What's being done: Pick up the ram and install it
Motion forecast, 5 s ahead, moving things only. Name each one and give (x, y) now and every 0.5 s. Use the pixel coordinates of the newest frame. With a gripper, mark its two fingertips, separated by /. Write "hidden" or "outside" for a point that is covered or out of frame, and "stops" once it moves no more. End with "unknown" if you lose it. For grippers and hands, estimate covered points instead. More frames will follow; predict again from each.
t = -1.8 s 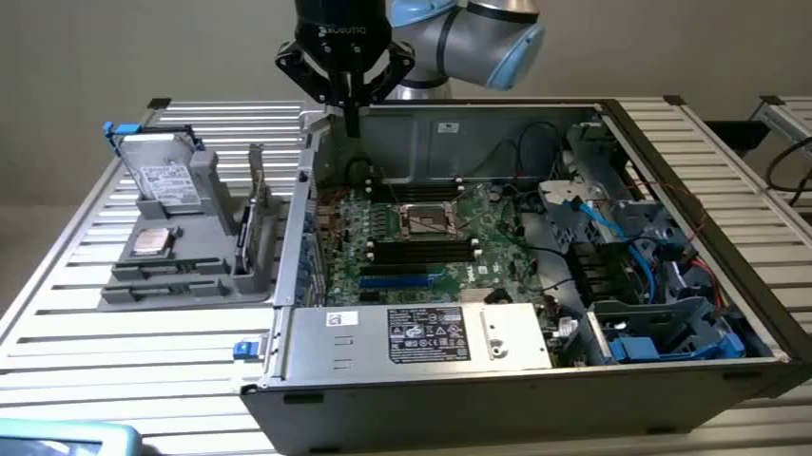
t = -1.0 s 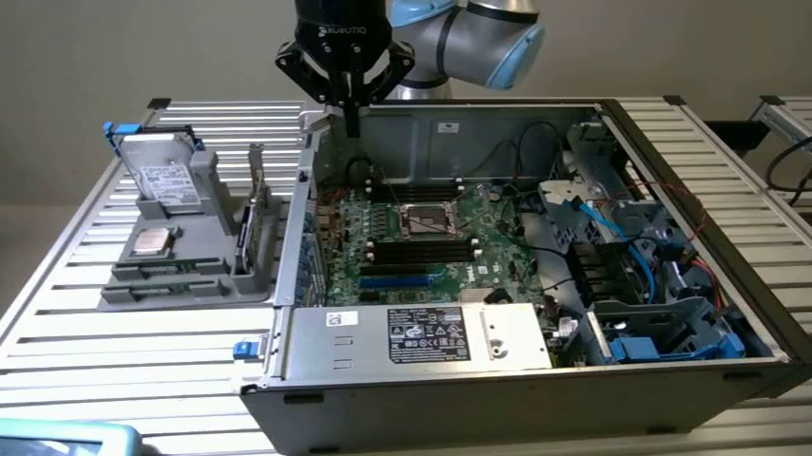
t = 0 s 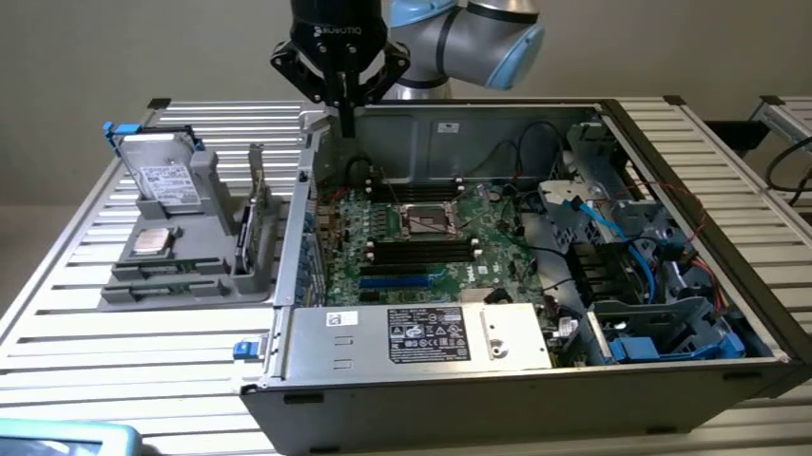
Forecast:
gripper: (350, 133)/(350, 133) (335, 133)/(335, 133) (318, 134)/(318, 134) (301, 134)/(301, 134) (285, 135)/(284, 135) (266, 136)/(265, 136) (244, 136)/(244, 136) (221, 138)/(221, 138) (197, 140)/(197, 140) (175, 144)/(174, 144) (155, 150)/(154, 150)

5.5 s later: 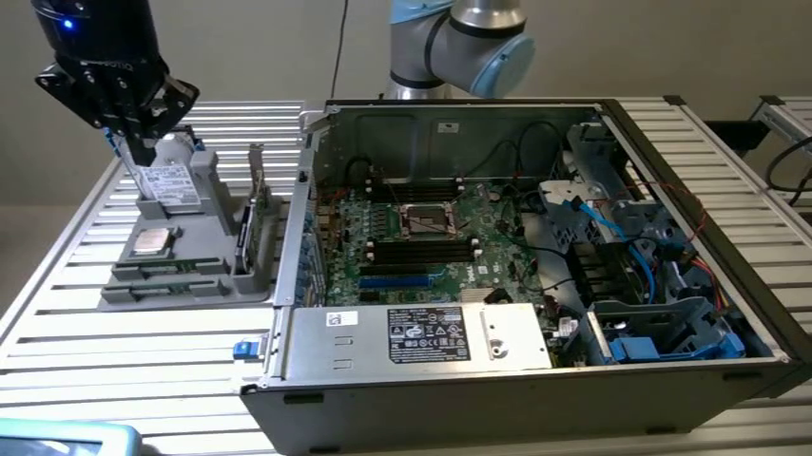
gripper: (147, 160)/(146, 159) (142, 169)/(142, 169) (142, 173)/(142, 173) (144, 177)/(144, 177) (145, 180)/(145, 180) (142, 187)/(142, 187) (146, 194)/(145, 194) (147, 201)/(147, 201) (144, 207)/(143, 207) stops

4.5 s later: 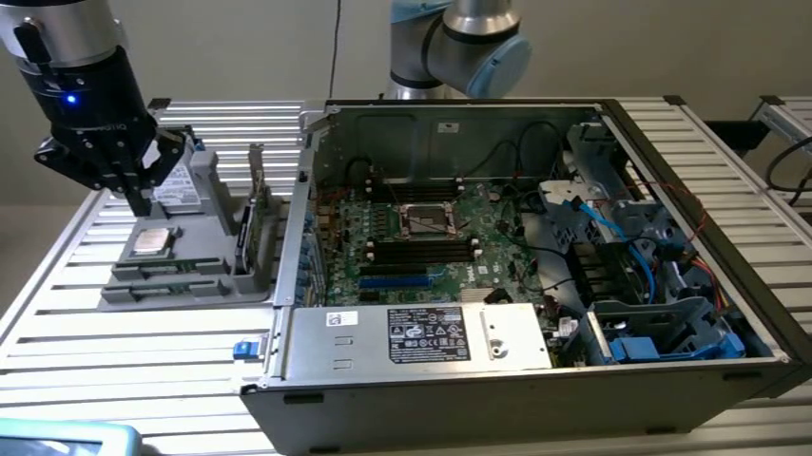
gripper: (144, 211)/(143, 211) (144, 211)/(143, 211) (144, 211)/(143, 211) (147, 211)/(140, 212) (155, 210)/(132, 212) (157, 210)/(130, 212) (157, 211)/(130, 214) stops

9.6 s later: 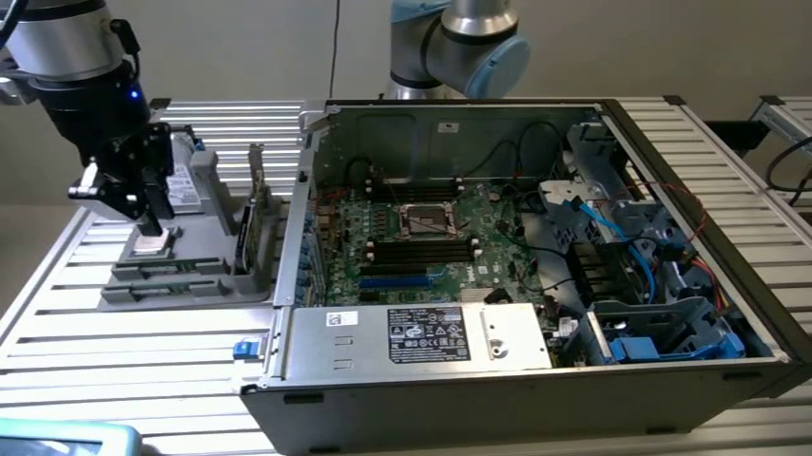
gripper: (165, 218)/(153, 234) (164, 218)/(154, 234) (156, 219)/(145, 235) (148, 223)/(137, 238) (151, 228)/(141, 244) (152, 237)/(142, 254) (151, 247)/(141, 263) (153, 252)/(144, 269) (156, 258)/(147, 274) (159, 263)/(150, 279) (162, 268)/(153, 284)

